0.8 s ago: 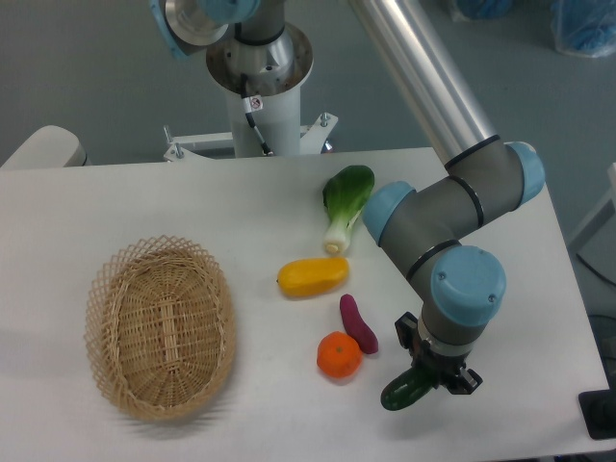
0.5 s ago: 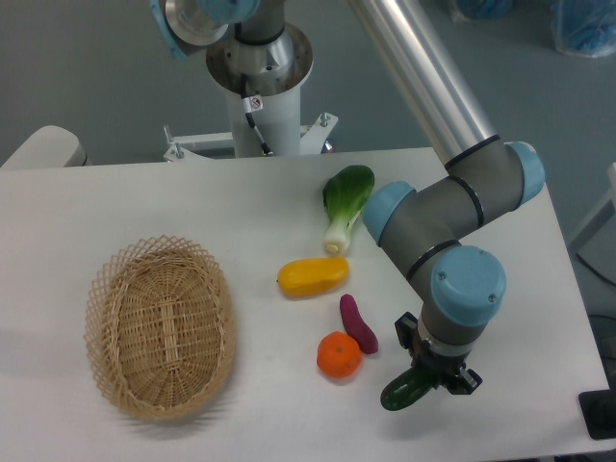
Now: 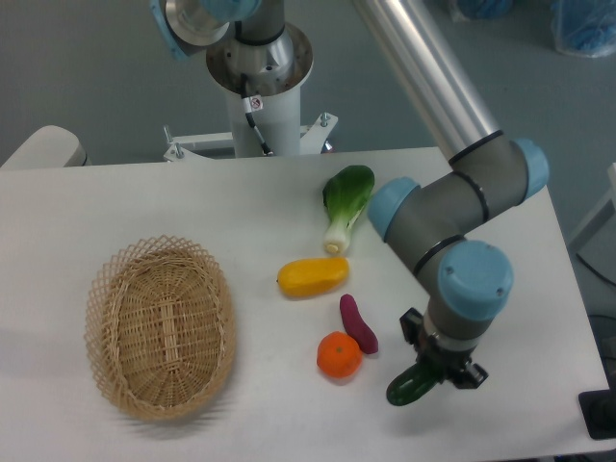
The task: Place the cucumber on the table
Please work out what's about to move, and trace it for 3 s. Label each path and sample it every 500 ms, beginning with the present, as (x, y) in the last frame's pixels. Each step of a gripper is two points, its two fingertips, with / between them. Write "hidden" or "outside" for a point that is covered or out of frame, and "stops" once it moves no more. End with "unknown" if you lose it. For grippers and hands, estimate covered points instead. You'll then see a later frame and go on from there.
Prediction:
dark green cucumber: (423, 378) (444, 319) (436, 289) (406, 272) (398, 267) stops
gripper: (433, 375)/(425, 367) (459, 317)/(451, 310) (449, 290)/(442, 282) (412, 271)/(404, 260) (424, 282)/(393, 245) (447, 312)/(413, 271) (464, 353)/(428, 308)

